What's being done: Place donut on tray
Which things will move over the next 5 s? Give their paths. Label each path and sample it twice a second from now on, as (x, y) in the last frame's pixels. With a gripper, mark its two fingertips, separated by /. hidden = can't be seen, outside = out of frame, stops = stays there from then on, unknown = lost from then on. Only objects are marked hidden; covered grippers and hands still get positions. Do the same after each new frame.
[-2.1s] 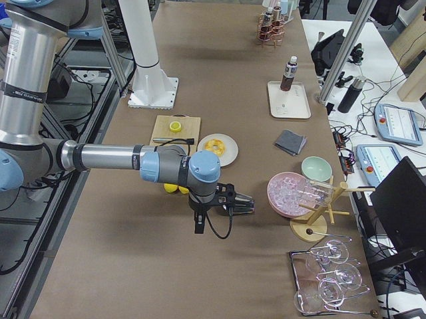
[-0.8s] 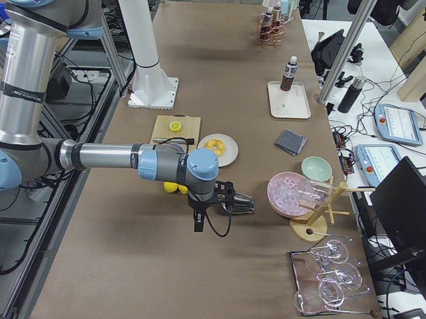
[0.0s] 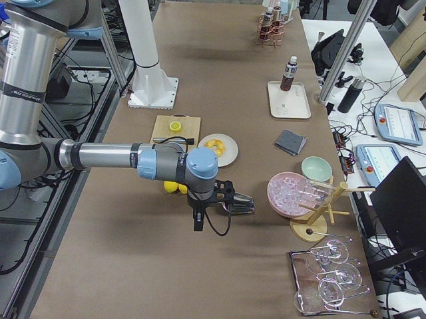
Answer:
white round plate: (218, 150) (218, 150) (218, 150) (218, 150) (218, 150) (218, 150) (218, 150) (217, 147) (225, 133) (235, 115) (251, 109)
black robot gripper: (198, 231)/(198, 223) (206, 201)/(207, 194) (212, 181)/(213, 175) (214, 176)/(215, 170) (216, 171)/(217, 166) (217, 170)/(218, 164) (216, 170)/(217, 165) (216, 167)/(216, 163) (226, 152)/(226, 149) (238, 135)/(238, 131) (254, 126)/(254, 123)

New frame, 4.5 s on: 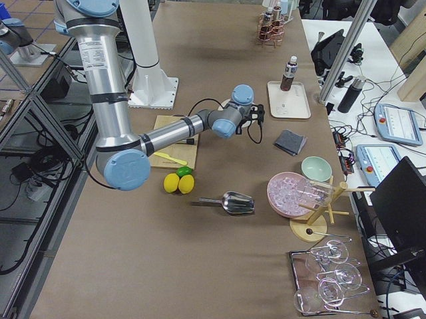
white round plate: (236, 114) (252, 108) (268, 103) (283, 99) (285, 101) (286, 104) stops
yellow glazed donut: hidden hidden hidden (280, 97) (282, 100) (283, 103) stops
black robot gripper: (239, 134)/(239, 130) (255, 125)/(255, 123) (271, 117)/(270, 115) (286, 110)/(285, 108) (288, 111)/(287, 109) (289, 112)/(288, 110) (291, 114)/(289, 111) (290, 112)/(288, 108) (278, 114)/(277, 110) (257, 122)/(257, 118) (244, 145)/(244, 140)

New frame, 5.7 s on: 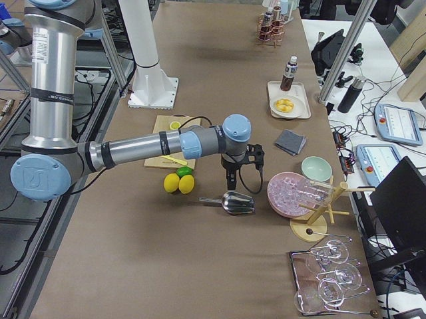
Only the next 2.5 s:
black robot gripper: (232, 189)/(231, 183) (221, 215)/(222, 209) (211, 241)/(213, 234) (210, 245)/(212, 237) stops

